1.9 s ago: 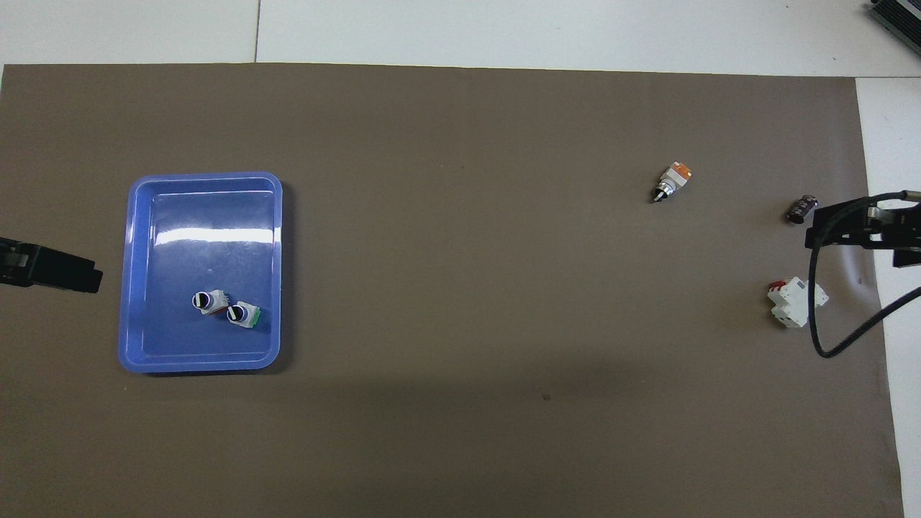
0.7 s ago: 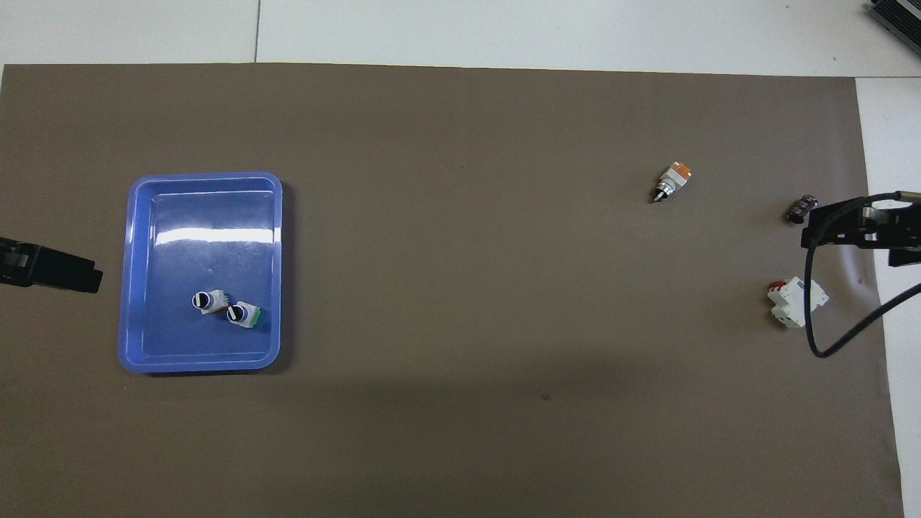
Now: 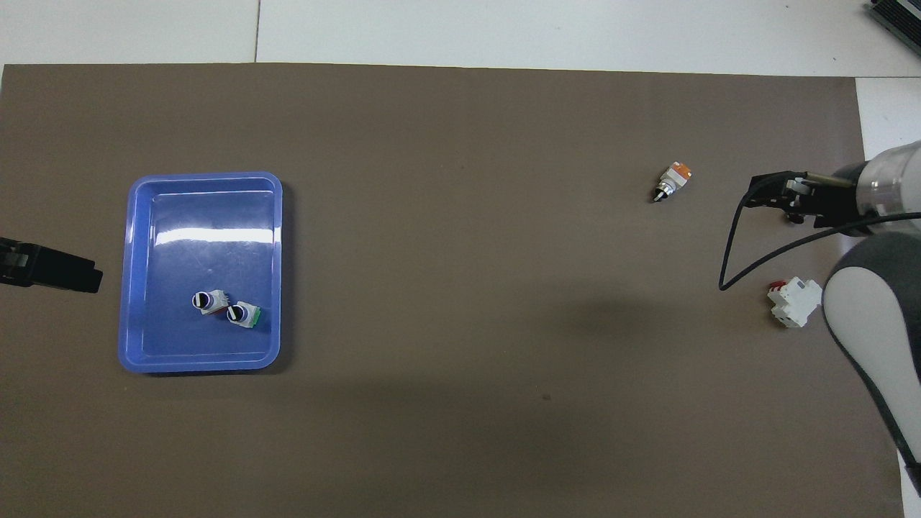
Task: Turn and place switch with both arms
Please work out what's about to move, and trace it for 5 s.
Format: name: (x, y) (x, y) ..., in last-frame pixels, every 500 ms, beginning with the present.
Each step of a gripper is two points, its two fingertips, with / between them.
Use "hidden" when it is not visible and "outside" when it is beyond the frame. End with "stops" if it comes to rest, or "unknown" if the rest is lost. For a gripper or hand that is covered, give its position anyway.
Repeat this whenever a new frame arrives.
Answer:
white selector switch with orange and green base: (672, 181) (672, 181) (672, 181) (672, 181) (672, 181) (672, 181) (657, 175) (597, 180) (513, 201) (443, 202) (380, 215)
robot's left gripper: (89, 281)/outside (89, 281)/outside (89, 281)/outside (89, 281)/outside (89, 281)/outside (89, 281)/outside (89, 281)/outside (89, 281)/outside (89, 281)/outside (90, 285)/(1, 272) (108, 291)/(21, 283)
robot's right gripper: (813, 217)/(748, 198) (748, 187)/(696, 168) (728, 175)/(682, 153) (714, 180)/(672, 157) (695, 193)/(658, 166) (685, 188)/(665, 174) (658, 180)/(642, 166) (602, 185)/(591, 161) (505, 222)/(499, 191) (437, 221)/(438, 184) (358, 241)/(359, 204)

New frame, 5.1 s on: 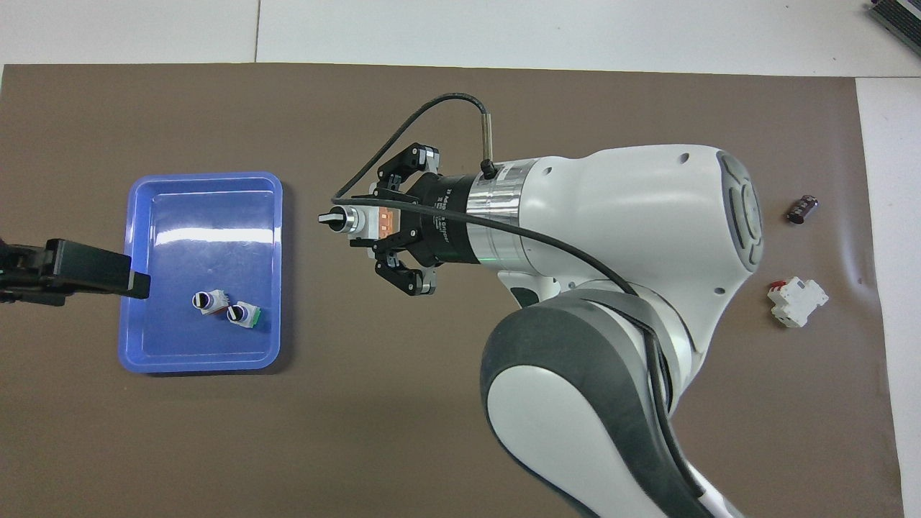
robot's left gripper: (135, 288)/(53, 293) (185, 251)/(124, 314) (229, 186)/(225, 236) (292, 166)/(297, 213) (318, 197)/(323, 247) (322, 213)/(326, 256) (323, 197)/(330, 238) (342, 208)/(347, 244) (339, 209)/(344, 237) (343, 201)/(344, 218) (345, 196)/(339, 208)

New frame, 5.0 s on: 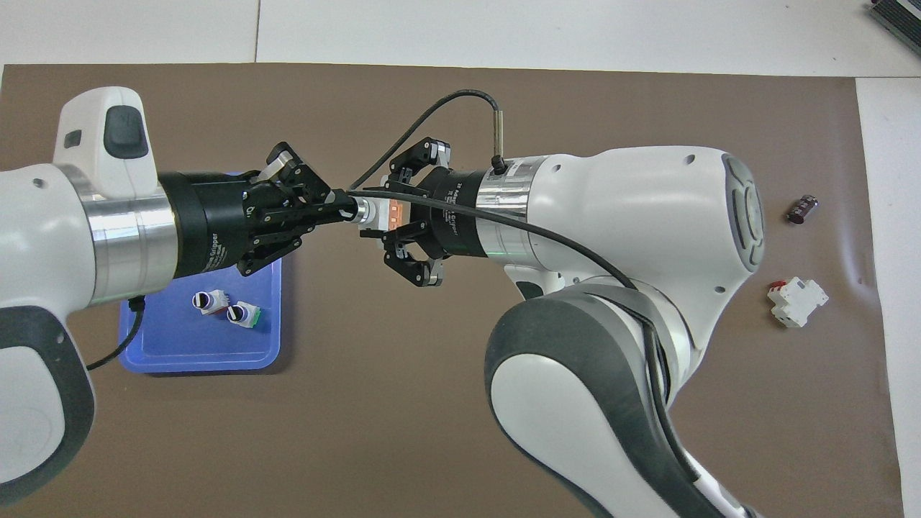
white selector switch with orange and green base: (373, 213) (370, 217) (368, 223) (365, 230) (353, 236) (331, 239) (265, 244) (212, 250) (218, 262) (242, 272) (253, 275)
robot's left gripper: (345, 196)/(339, 208) (343, 203)/(337, 206) (342, 214)/(335, 211) (340, 225)/(334, 219) (336, 231)/(330, 224) (320, 243)/(315, 235) (255, 237)/(250, 230) (177, 246)/(173, 240) (201, 254)/(197, 249) (214, 277)/(200, 255) (201, 285)/(154, 252)
robot's right gripper: (365, 231)/(367, 195) (363, 234)/(365, 198) (361, 241)/(363, 205) (360, 248)/(361, 213) (357, 253)/(357, 217) (384, 258)/(381, 181) (495, 223)/(458, 155) (606, 221)/(544, 184) (727, 216)/(653, 201) (903, 231)/(819, 229) (890, 251)/(806, 245)

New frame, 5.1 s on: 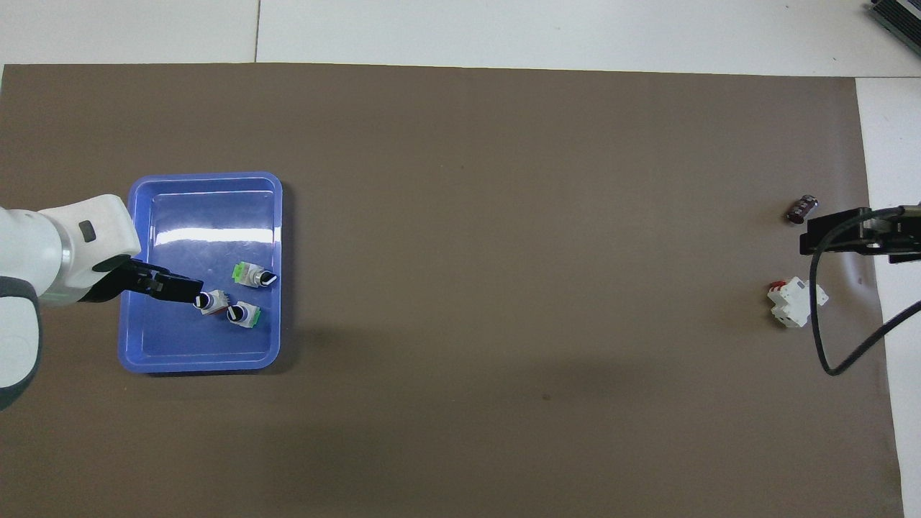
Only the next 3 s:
robot's left gripper: (197, 286)/(141, 265) (138, 247)/(63, 237) (69, 221)/outside (68, 237)/outside (69, 250)/outside (76, 247)/outside (104, 248)/(22, 236)

